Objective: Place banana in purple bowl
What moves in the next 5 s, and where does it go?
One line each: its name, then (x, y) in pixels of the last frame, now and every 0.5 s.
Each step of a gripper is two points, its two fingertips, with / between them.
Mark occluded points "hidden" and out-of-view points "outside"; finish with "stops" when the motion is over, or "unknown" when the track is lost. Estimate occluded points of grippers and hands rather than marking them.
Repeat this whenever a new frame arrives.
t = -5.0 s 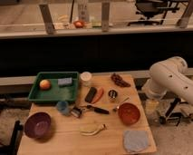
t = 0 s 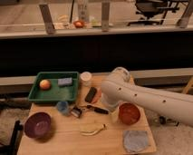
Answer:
robot's right gripper: (114, 119)/(100, 101) (111, 120)/(96, 103) (108, 121)/(93, 104) (105, 122)/(90, 105) (104, 121)/(89, 104) (102, 120)/(87, 103) (101, 119)/(86, 102) (100, 118)/(85, 101) (101, 117)/(86, 100) (102, 116)/(88, 99) (102, 119)/(88, 102)

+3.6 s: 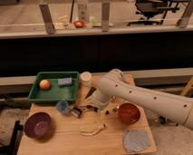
yellow banana: (93, 131) (93, 131) (93, 131) (93, 131) (93, 128) (93, 126) (93, 123) (93, 120) (93, 117) (93, 115) (93, 112)
robot's right gripper: (100, 118)/(85, 101) (101, 117)/(86, 100) (103, 116)/(89, 99) (101, 120)/(87, 103) (100, 127)/(87, 110) (98, 133)/(86, 115) (98, 135)/(86, 118) (97, 135)/(86, 118) (95, 132)/(87, 120) (92, 126)/(90, 124) (92, 123)/(91, 121)

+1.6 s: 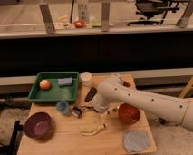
yellow banana: (93, 131) (93, 128) (93, 125) (93, 122) (93, 120) (93, 117) (93, 114) (93, 111) (92, 108) (92, 106) (93, 102)
robot's right gripper: (101, 121)/(87, 104) (99, 129)/(87, 111) (98, 134)/(86, 116) (98, 136)/(86, 118) (97, 134)/(86, 118) (94, 131)/(87, 121) (92, 126)/(90, 124) (92, 121)/(91, 120) (92, 116)/(91, 114) (95, 107)/(93, 106) (97, 101)/(96, 100)

